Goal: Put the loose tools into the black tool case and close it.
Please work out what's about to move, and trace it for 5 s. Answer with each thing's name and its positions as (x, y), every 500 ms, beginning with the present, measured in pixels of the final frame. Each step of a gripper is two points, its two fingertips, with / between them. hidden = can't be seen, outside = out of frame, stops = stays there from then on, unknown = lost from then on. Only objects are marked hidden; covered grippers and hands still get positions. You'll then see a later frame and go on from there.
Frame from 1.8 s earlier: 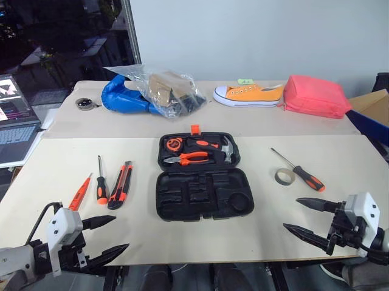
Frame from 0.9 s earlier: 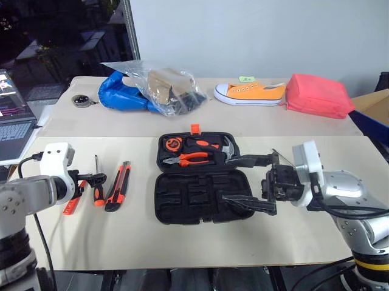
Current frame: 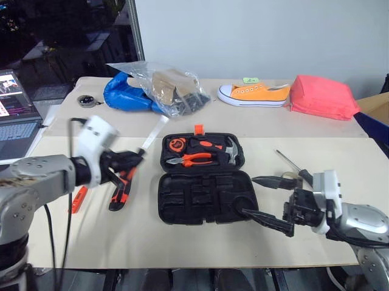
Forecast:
black tool case: (205, 179) (205, 178) (201, 173) stops
black and orange screwdriver: (140, 152) (194, 177) (191, 172) (193, 170) (194, 171) (194, 172) (195, 172) (195, 171) (195, 171) (191, 171) (190, 171)
black and orange screwdriver: (305, 173) (305, 173) (304, 172) (306, 173) (305, 174) (303, 173) (303, 172) (304, 173) (304, 173) (262, 172) (218, 173)
left gripper: (134, 159)/(143, 156) (179, 174)/(184, 180) (176, 170)/(179, 176) (185, 160)/(186, 164) (187, 164)/(189, 167) (187, 164)/(192, 167) (192, 149)/(201, 162) (195, 152)/(207, 173) (199, 155)/(213, 183) (175, 162)/(189, 191) (145, 169)/(159, 197)
right gripper: (251, 179)/(241, 210) (286, 186)/(273, 215) (283, 180)/(268, 209) (282, 178)/(266, 206) (281, 178)/(264, 204) (290, 176)/(270, 196) (309, 172)/(288, 186) (313, 174)/(297, 185) (316, 176)/(307, 184) (275, 173)/(271, 182) (232, 172)/(232, 182)

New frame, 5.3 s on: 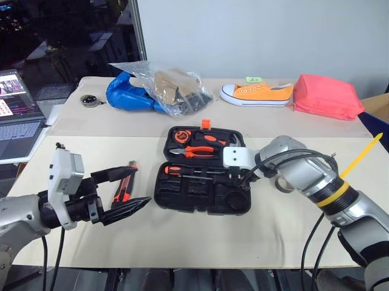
orange voltage tester pen: hidden hidden hidden hidden (84, 193) (81, 195) (129, 190) (190, 184) (187, 183) stops
left gripper: (138, 169)/(152, 198) (142, 170)/(156, 198) (146, 173)/(159, 200) (133, 177)/(148, 200) (82, 181)/(105, 184) (74, 195)/(86, 196) (121, 189)/(128, 194) (179, 180)/(183, 188) (177, 178)/(179, 186) (172, 174)/(171, 182) (184, 165)/(186, 169)
right gripper: (230, 176)/(229, 184) (221, 175)/(220, 181) (212, 175)/(212, 178) (213, 176)/(212, 182) (214, 168)/(211, 189) (216, 164)/(213, 199) (236, 170)/(230, 203) (262, 178)/(252, 209) (264, 183)/(253, 214) stops

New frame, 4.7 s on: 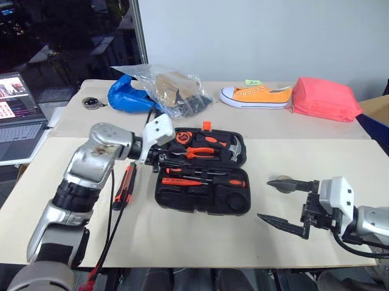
orange and black utility knife: (125, 186) (130, 185) (132, 185) (130, 184) (130, 185) (135, 175) (170, 185) (194, 198) stops
left gripper: (185, 159)/(189, 164) (182, 170)/(184, 173) (180, 175)/(181, 177) (157, 175)/(164, 174) (124, 181)/(139, 177) (130, 173)/(143, 177) (160, 181)/(167, 190) (177, 190)/(182, 204) (181, 188)/(182, 199) (187, 192)/(186, 196) (187, 185)/(187, 188)
right gripper: (266, 183)/(257, 214) (264, 182)/(254, 214) (261, 182)/(252, 214) (256, 182)/(247, 213) (250, 181)/(243, 213) (249, 183)/(242, 215) (266, 189)/(258, 221) (278, 191)/(271, 224) (274, 190)/(268, 222) (272, 189)/(265, 221) (269, 190)/(263, 222)

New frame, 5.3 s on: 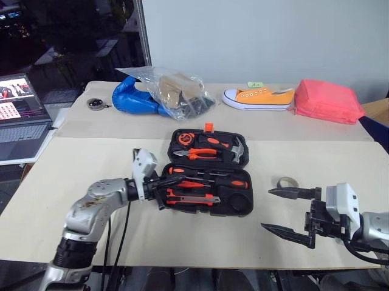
roll of tape: (288, 186) (290, 187) (291, 187) (289, 186) (287, 186) (286, 184) (270, 189) (243, 196) (243, 199) (243, 201) (243, 203)
left gripper: (184, 176)/(185, 179) (176, 186)/(175, 189) (187, 183)/(186, 187) (197, 189)/(197, 192) (198, 182)/(201, 193) (198, 162)/(207, 186) (192, 164)/(202, 190) (182, 173)/(190, 199) (176, 177)/(184, 203) (172, 177)/(180, 201) (169, 176)/(177, 200)
right gripper: (267, 191)/(261, 224) (264, 190)/(257, 222) (263, 190)/(257, 222) (262, 191)/(255, 223) (272, 190)/(263, 215) (289, 186)/(276, 200) (271, 186)/(264, 197) (244, 194)/(239, 204) (241, 199)/(237, 212) (238, 204)/(236, 220) (236, 204)/(235, 221)

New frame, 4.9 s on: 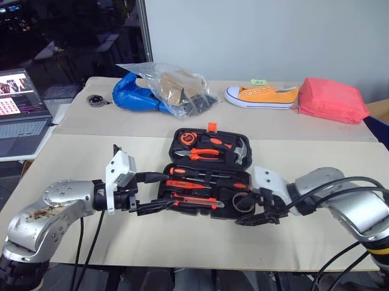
black tool case: (208, 174) (208, 174) (208, 174) (209, 174) (208, 174) (204, 173) (207, 161) (198, 187) (198, 182) (197, 173) (195, 168)
black and orange screwdriver: (199, 174) (199, 174) (199, 174) (200, 174) (199, 174) (196, 173) (196, 170) (190, 178) hidden hidden hidden
black and orange screwdriver: (218, 183) (218, 183) (218, 183) (219, 184) (219, 184) (215, 183) (216, 179) (208, 187) hidden hidden hidden
orange voltage tester pen: (188, 185) (188, 185) (188, 185) (188, 185) (187, 185) (184, 184) (185, 181) (177, 189) hidden hidden hidden
orange and black utility knife: (196, 202) (196, 202) (196, 202) (196, 202) (195, 203) (191, 201) (194, 198) (184, 206) hidden hidden hidden
roll of tape: (244, 202) (242, 204) (240, 206) (241, 207) (240, 208) (235, 206) (238, 199) (229, 210) hidden hidden hidden
left gripper: (170, 177)/(177, 201) (168, 173)/(177, 195) (167, 169)/(177, 190) (156, 139)/(171, 141) (172, 143)/(175, 145) (171, 142)/(173, 147) (165, 136)/(166, 139) (150, 162)/(153, 167) (152, 176)/(158, 194) (159, 180)/(170, 207) (174, 178)/(183, 205)
right gripper: (236, 206)/(235, 222) (234, 196)/(234, 215) (232, 186)/(233, 207) (254, 140)/(237, 149) (243, 148)/(241, 151) (248, 147)/(246, 151) (255, 139)/(252, 142) (253, 173)/(249, 176) (247, 181)/(245, 188) (239, 177)/(237, 181) (229, 181)/(222, 188)

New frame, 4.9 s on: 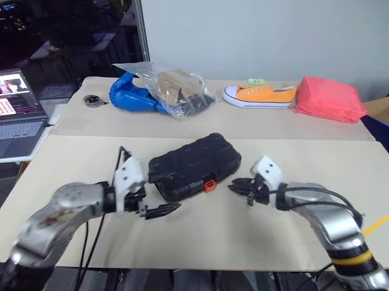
black tool case: (195, 168) (193, 167) (193, 168) (193, 168) (192, 168) (190, 167) (189, 165) (188, 165) (187, 164) stops
left gripper: (173, 177)/(182, 204) (182, 181)/(190, 206) (181, 183)/(188, 208) (180, 182)/(187, 207) (179, 182)/(186, 207) (179, 181)/(186, 206) (179, 179)/(185, 204) stops
right gripper: (232, 181)/(228, 186) (215, 183)/(199, 197) (216, 183)/(200, 194) (216, 186)/(202, 196) (214, 187)/(203, 194) (212, 186)/(201, 192) (210, 183)/(201, 190) (210, 181)/(200, 187) (207, 175)/(192, 188) (206, 182)/(204, 185) (201, 178)/(200, 181)

